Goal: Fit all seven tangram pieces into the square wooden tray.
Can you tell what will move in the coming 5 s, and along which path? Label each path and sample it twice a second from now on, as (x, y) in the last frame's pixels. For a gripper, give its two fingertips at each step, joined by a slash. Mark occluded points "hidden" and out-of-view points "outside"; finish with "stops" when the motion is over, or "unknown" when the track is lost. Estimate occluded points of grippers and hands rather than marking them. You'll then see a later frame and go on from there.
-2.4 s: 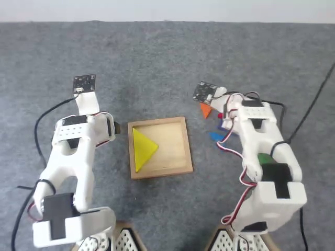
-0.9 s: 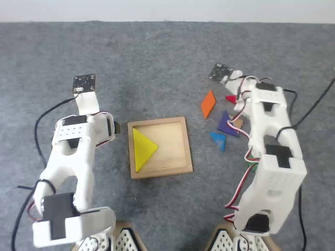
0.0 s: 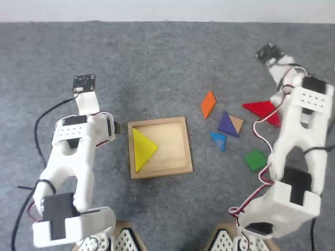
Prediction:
red triangle: (265, 111) (271, 121) (281, 135) (285, 141) (285, 141) (285, 141) (285, 141) (285, 141) (284, 139) (282, 126) (281, 114)
right gripper: (281, 101)/(278, 98) (270, 111)/(267, 107) (289, 127)/(286, 123) (297, 135)/(291, 129) (293, 142)/(284, 132) (289, 146)/(278, 135) (289, 145)/(279, 136) (288, 144)/(280, 137) (287, 141)/(281, 136) (285, 129)/(279, 124) (283, 116)/(277, 111)

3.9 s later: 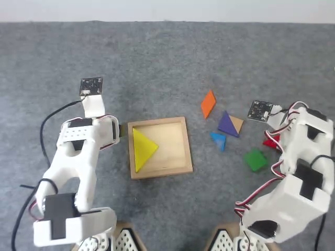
red triangle: (285, 142) (283, 129) (281, 116) (279, 104) (237, 115) (194, 127) (162, 135) (170, 128) (169, 126) (169, 131) (173, 127)
left gripper: (122, 132)/(124, 130) (122, 132)/(124, 130) (122, 132)/(124, 130) (122, 132)/(124, 130) (105, 131)/(107, 128) (88, 129)/(90, 126) (76, 127)/(78, 125) (80, 127)/(82, 124) (80, 127)/(82, 124) stops
right gripper: (287, 143)/(281, 139) (285, 131)/(279, 126) (284, 119)/(278, 113) (282, 107)/(276, 101) (241, 118)/(234, 114) (200, 130)/(193, 127) (168, 137)/(161, 135) (173, 130)/(165, 127) (173, 127)/(166, 124) (178, 126)/(170, 122) (184, 122)/(179, 118)

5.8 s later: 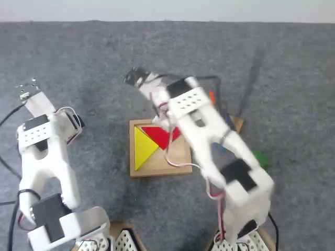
red triangle: (163, 135) (163, 135) (160, 135) (152, 135) stops
orange parallelogram: (208, 104) (208, 104) (208, 104) (208, 104) (208, 104) (208, 104) (208, 104) (208, 104) (208, 104) (206, 104) (200, 113)
square wooden tray: (161, 147) (161, 147) (159, 147) (155, 148) stops
yellow triangle: (143, 147) (143, 147) (142, 149) (139, 152) stops
left gripper: (82, 127)/(84, 124) (87, 126)/(89, 123) (88, 125)/(90, 123) (88, 125)/(90, 123) (92, 127)/(94, 125) (114, 137)/(116, 135) (117, 137)/(119, 134) (115, 134)/(117, 132) stops
right gripper: (169, 121)/(165, 118) (186, 136)/(182, 133) (181, 139)/(178, 136) (169, 131)/(166, 129) (164, 133)/(161, 130) (207, 122)/(203, 118) (227, 134)/(223, 130) (219, 118)/(215, 111) (211, 107)/(209, 99) (207, 107)/(207, 100) (198, 116)/(201, 111)

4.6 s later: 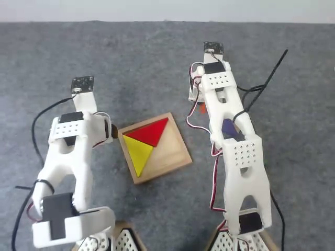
orange parallelogram: (206, 104) (199, 115) (178, 130) (170, 141) hidden hidden (162, 143) stops
left gripper: (115, 134)/(117, 131) (115, 134)/(117, 131) (115, 133)/(117, 130) (115, 133)/(117, 130) (115, 133)/(117, 130) (114, 133)/(116, 130) (108, 132)/(110, 130) (100, 129)/(103, 126) (156, 142)/(158, 140) (162, 150)/(164, 147) (151, 142)/(154, 140)
right gripper: (206, 107)/(206, 100) (196, 119)/(200, 113) (172, 133)/(179, 129) (164, 144)/(170, 140) (156, 153)/(162, 148) (153, 155)/(161, 147) (158, 146)/(166, 137) (194, 120)/(195, 110) (222, 158)/(223, 151) stops

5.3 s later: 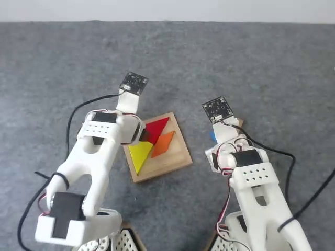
orange parallelogram: (163, 144) (163, 144) (164, 144) (163, 144) (162, 144) (162, 144) (162, 144) (166, 145) (169, 144) stops
left gripper: (145, 138)/(147, 135) (154, 152)/(157, 150) (161, 155)/(164, 153) (166, 142)/(169, 140) (145, 146)/(147, 144) (144, 152)/(147, 150) (147, 154)/(149, 152) (154, 155)/(157, 153) (156, 155)/(158, 153) (164, 162)/(166, 160) (169, 153)/(171, 151)

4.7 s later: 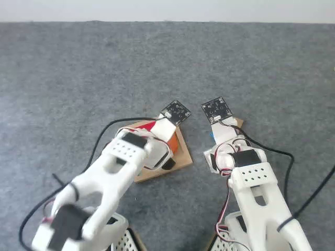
red triangle: (150, 131) (150, 131) (150, 131) (150, 131) (150, 131) (147, 131) (143, 129) stops
left gripper: (170, 167)/(172, 165) (168, 144)/(170, 142) (148, 128)/(150, 126) (115, 118)/(117, 115) (107, 117)/(109, 115) stops
right gripper: (221, 161)/(221, 153) (221, 161)/(221, 153) (207, 163)/(207, 157) (184, 167)/(182, 163) (175, 164)/(173, 161) (172, 148)/(170, 145) (167, 137)/(165, 134) (160, 140)/(158, 137) (156, 145)/(154, 142) (164, 137)/(162, 134) (164, 133)/(162, 130)

